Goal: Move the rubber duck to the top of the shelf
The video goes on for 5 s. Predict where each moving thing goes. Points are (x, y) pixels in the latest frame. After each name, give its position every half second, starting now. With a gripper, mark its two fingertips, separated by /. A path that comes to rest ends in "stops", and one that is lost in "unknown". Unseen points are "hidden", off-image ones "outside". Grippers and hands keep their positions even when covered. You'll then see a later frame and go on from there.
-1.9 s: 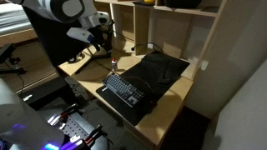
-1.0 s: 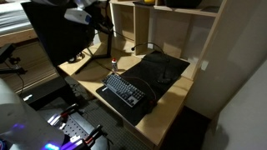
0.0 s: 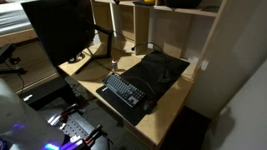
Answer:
robot gripper: (107, 0)/(118, 4) outside outside outside outside outside outside outside (142, 0)/(150, 1) (141, 0)/(149, 2) (140, 0)/(148, 2)

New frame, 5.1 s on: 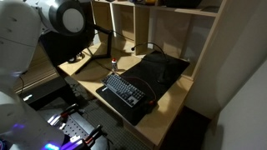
robot gripper: (140, 0)/(148, 2) outside outside outside outside (141, 0)/(149, 1) (144, 0)/(152, 3) (145, 0)/(153, 3) (148, 1)/(152, 1) (147, 0)/(151, 0) outside

